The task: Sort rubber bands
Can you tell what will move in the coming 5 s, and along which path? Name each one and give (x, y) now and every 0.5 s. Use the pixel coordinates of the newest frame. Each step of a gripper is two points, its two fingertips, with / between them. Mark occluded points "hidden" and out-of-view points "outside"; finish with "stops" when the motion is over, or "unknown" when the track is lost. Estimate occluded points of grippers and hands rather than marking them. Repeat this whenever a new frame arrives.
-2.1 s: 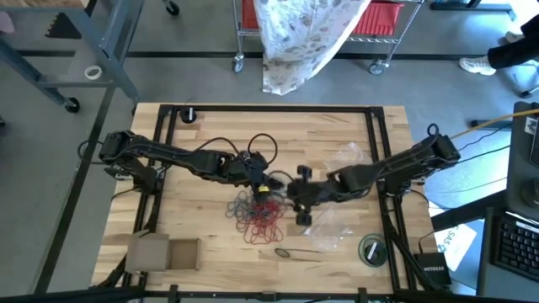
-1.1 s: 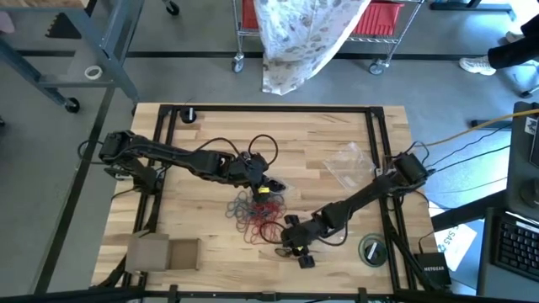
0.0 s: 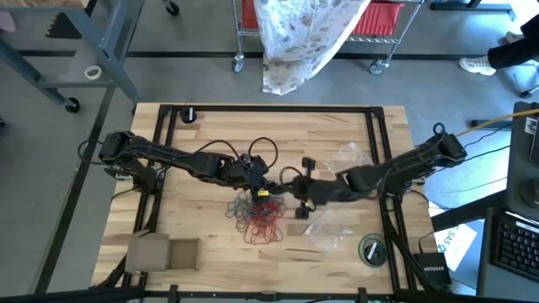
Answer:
robot's left gripper: (268, 182)/(268, 182) (268, 182)/(268, 182) (269, 182)/(269, 182) (271, 184)/(271, 184) (270, 181)/(271, 184) (260, 201)/(260, 205) (261, 197)/(261, 201) stops
robot's right gripper: (282, 186)/(282, 186) (279, 184)/(280, 183) (293, 193)/(295, 182) (286, 187)/(287, 181) (294, 188)/(294, 188) (296, 191)/(296, 191) (296, 191)/(296, 191) (295, 189)/(296, 188) (271, 203)/(270, 194) (267, 200)/(267, 192) (266, 199)/(266, 196)

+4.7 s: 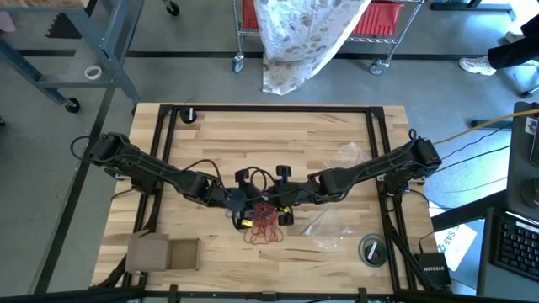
plastic bag of black rubber bands: (262, 194) (262, 194) (267, 194) (268, 188) (266, 166) (258, 165) (257, 177) stops
clear zip bag: (349, 165) (349, 165) (349, 165) (349, 165) (349, 165) (349, 165) (349, 165) (348, 165) (332, 173) (314, 189) (305, 199)
robot's left gripper: (264, 200)/(264, 200) (264, 199)/(264, 199) (263, 199)/(263, 199) (261, 197)/(261, 197) (256, 149)/(256, 149) (249, 163)/(252, 172) (262, 191)/(264, 201) (262, 193)/(263, 204) (264, 194)/(265, 204) (273, 200)/(272, 209) (281, 197)/(280, 206)
robot's right gripper: (266, 201)/(266, 193) (267, 197)/(267, 197) (285, 194)/(285, 192) (303, 188)/(303, 187) (298, 153)/(300, 146) (316, 173)/(319, 162) (334, 179)/(340, 171) (335, 176)/(339, 171) (330, 177)/(330, 177) (302, 201)/(302, 201) (296, 206)/(296, 206)

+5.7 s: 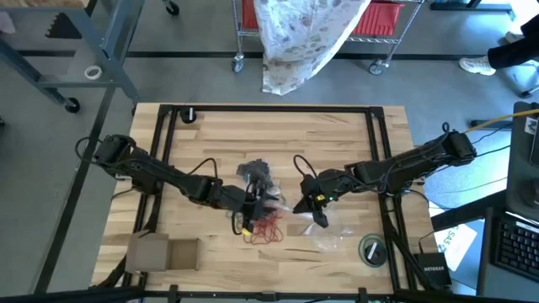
clear zip bag: (293, 213) (291, 214) (286, 216) (287, 212) (284, 206) (284, 204) (286, 202) (288, 201) (287, 199) (281, 199) (273, 196)
robot's left gripper: (278, 200)/(276, 209) (280, 200)/(279, 207) (279, 206)/(279, 207) (280, 197)/(280, 197) (280, 196)/(280, 196) (281, 196)/(281, 196) (279, 196)/(279, 196) (272, 195)/(272, 195) (275, 192)/(275, 192) (276, 192)/(276, 192) (276, 185)/(276, 186)
robot's right gripper: (293, 212)/(293, 212) (293, 212)/(293, 212) (292, 211)/(292, 209) (291, 198)/(290, 189) (286, 199)/(286, 192) (289, 196)/(289, 195) (301, 194)/(301, 192) (312, 193)/(312, 192) (300, 194)/(300, 187) (294, 202)/(293, 194) (291, 197)/(291, 197)

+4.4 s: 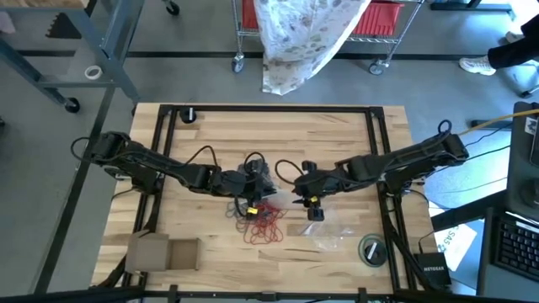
clear zip bag: (282, 199) (275, 197) (266, 194) (261, 194) (261, 194) (260, 194) (259, 194) (261, 190) (262, 185) stops
robot's left gripper: (276, 192)/(276, 192) (277, 187)/(277, 188) (272, 170)/(274, 179) (279, 176)/(281, 185) (279, 174)/(281, 182) (278, 180)/(280, 188) (274, 184)/(275, 193) (274, 180)/(274, 180) (273, 167)/(273, 167) (262, 164)/(262, 164) (258, 167)/(258, 167)
robot's right gripper: (294, 202)/(293, 193) (292, 200)/(292, 198) (289, 189)/(289, 189) (283, 185)/(283, 185) (283, 188)/(283, 188) (280, 190)/(280, 190) (279, 190)/(279, 190) (277, 193)/(277, 193) (275, 197)/(275, 197) (267, 200)/(267, 200) (278, 202)/(277, 195)

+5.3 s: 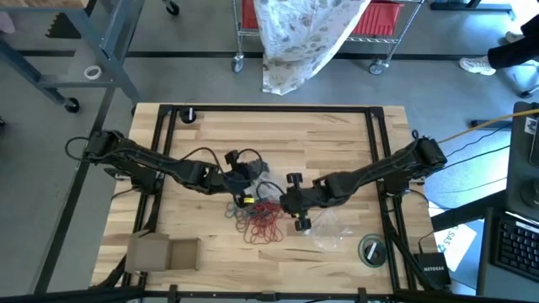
red rubber band: (276, 233) (276, 233) (276, 233) (276, 233) (278, 231) (281, 224) (285, 203) (276, 180) (267, 171) stops
robot's right gripper: (286, 212)/(285, 203) (283, 208)/(282, 200) (284, 202)/(283, 193) (289, 221)/(287, 213) (285, 217)/(284, 211) (293, 210)/(293, 209) (287, 194)/(287, 194) (276, 167)/(276, 167) (270, 170)/(270, 170) (276, 168)/(276, 168) (272, 158)/(272, 158)

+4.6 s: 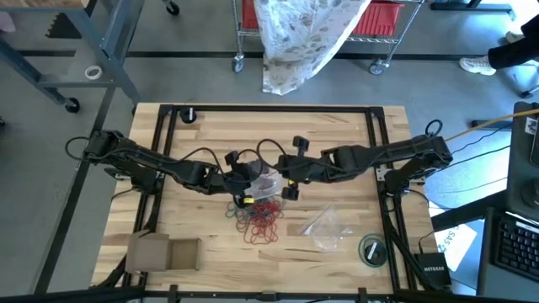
red rubber band: (271, 211) (271, 211) (271, 211) (271, 211) (271, 211) (271, 211) (273, 211) (279, 210) (281, 203) (276, 189) (280, 207)
robot's right gripper: (276, 167)/(276, 167) (272, 157)/(272, 157) (270, 171)/(270, 171) (273, 182)/(273, 175) (279, 215)/(278, 206) (283, 218)/(284, 211) (283, 213)/(283, 212) (295, 212)/(295, 212) (290, 194)/(290, 194) (284, 173)/(284, 173) (295, 199)/(295, 199)

